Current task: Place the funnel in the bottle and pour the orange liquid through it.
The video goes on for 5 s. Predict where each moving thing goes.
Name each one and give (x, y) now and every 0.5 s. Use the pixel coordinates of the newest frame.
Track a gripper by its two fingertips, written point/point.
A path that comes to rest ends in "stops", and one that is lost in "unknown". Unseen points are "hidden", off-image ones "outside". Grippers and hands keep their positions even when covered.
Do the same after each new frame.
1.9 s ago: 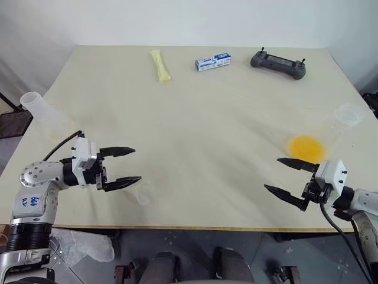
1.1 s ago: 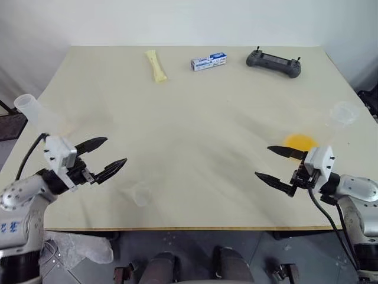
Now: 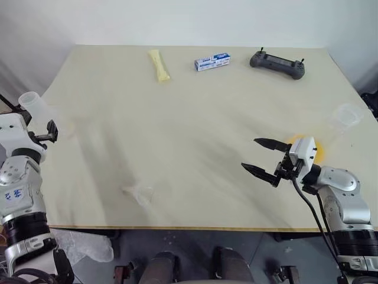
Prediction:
frosted plastic conical bottle: (50, 117) (50, 117) (53, 115) (75, 109) (129, 124) (184, 139) (205, 144) stops
left gripper: (20, 109)/(52, 120) (27, 102)/(55, 107) (35, 96)/(57, 98) (57, 94)/(74, 97) (122, 106)/(133, 115) (187, 119)/(193, 133) (211, 123)/(215, 143) (204, 121)/(211, 142) (194, 118)/(202, 139) (143, 137)/(150, 157) (118, 156)/(129, 179)
right gripper: (253, 140)/(241, 163) (258, 138)/(245, 162) (260, 137)/(245, 161) (266, 137)/(249, 160) (274, 143)/(256, 166) (283, 149)/(263, 173) (287, 150)/(265, 173) (287, 147)/(265, 171) (286, 146)/(265, 170) (282, 143)/(263, 168) (274, 140)/(257, 165)

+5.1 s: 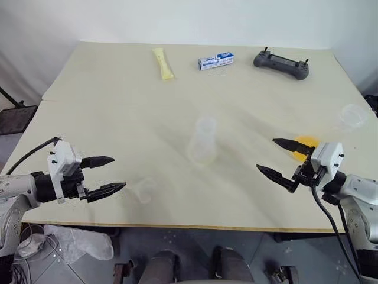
small clear funnel: (141, 192) (141, 192) (141, 192) (141, 191) (138, 178) (139, 144) (155, 112) (172, 106) (177, 109) (183, 110) (190, 110)
left gripper: (115, 160)/(126, 183) (117, 165)/(137, 187) (123, 176)/(145, 193) (129, 182)/(144, 193) (130, 175)/(134, 177) (130, 142)/(134, 144) (148, 111)/(152, 114) (166, 106)/(168, 109) (170, 109)/(172, 112) (177, 109)/(179, 111) (184, 109)/(186, 111)
right gripper: (272, 140)/(256, 164) (265, 141)/(251, 166) (259, 144)/(246, 168) (258, 145)/(246, 169) (259, 145)/(247, 169) (262, 145)/(249, 170) (266, 147)/(252, 174) (269, 150)/(254, 176) (271, 151)/(254, 176) (271, 153)/(253, 178) (270, 156)/(251, 180)

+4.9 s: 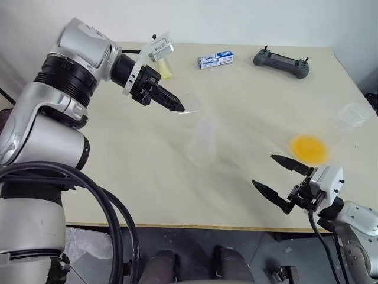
small clear funnel: (189, 109) (193, 114) (195, 115) (195, 106) (193, 105) (189, 116) (193, 121) (194, 121) (196, 121) (199, 122) (204, 120)
left gripper: (183, 108)/(185, 111) (187, 110)/(188, 113) (189, 111)/(191, 114) (189, 101)/(190, 104) (186, 100)/(187, 103) (182, 110)/(183, 113) (186, 115)/(188, 118) (192, 119)/(193, 122) (195, 114)/(199, 124) (199, 104)/(205, 120) (206, 88)/(213, 105)

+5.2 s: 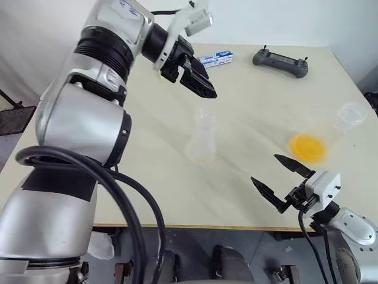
large clear conical flask: (325, 135) (325, 135) (325, 135) (325, 135) (325, 135) (325, 135) (304, 116) (283, 98) (265, 88) (258, 76) (251, 76)
left gripper: (209, 80)/(217, 97) (175, 67)/(182, 88) (162, 96)/(167, 121) (169, 131)/(170, 161) (168, 130)/(170, 159) (161, 129)/(165, 159) (164, 125)/(168, 153) (167, 121)/(170, 148) (166, 116)/(170, 143) stops
right gripper: (273, 154)/(251, 176) (287, 154)/(262, 174) (319, 160)/(287, 173) (353, 160)/(315, 166) (359, 127)/(323, 131) (353, 111)/(320, 114) (326, 94)/(295, 98) (294, 77)/(267, 87) (250, 67)/(236, 93) (227, 71)/(226, 98) (217, 79)/(220, 106)

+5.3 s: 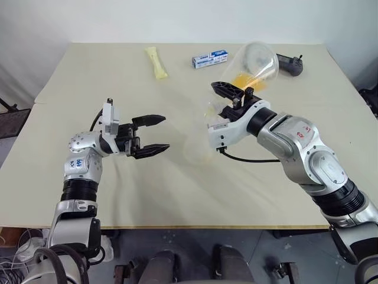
large clear conical flask: (247, 76) (249, 72) (247, 70) (246, 66) (245, 63) (243, 60) (238, 65) (264, 73) (281, 109) (290, 119) (291, 120)
left gripper: (166, 118)/(170, 146) (167, 117)/(172, 144) (168, 115)/(172, 142) (167, 115)/(172, 142) (167, 115)/(172, 141) (168, 114)/(172, 140) (168, 111)/(172, 138) (169, 109)/(174, 136) (169, 113)/(174, 140) (164, 114)/(171, 139) (161, 118)/(169, 142)
right gripper: (211, 84)/(217, 111) (212, 83)/(219, 110) (210, 84)/(218, 109) (210, 83)/(218, 108) (209, 82)/(218, 106) (207, 81)/(217, 104) (203, 85)/(214, 108) (245, 61)/(232, 91) (292, 87)/(269, 97) (311, 93)/(280, 101) (317, 70)/(288, 83)

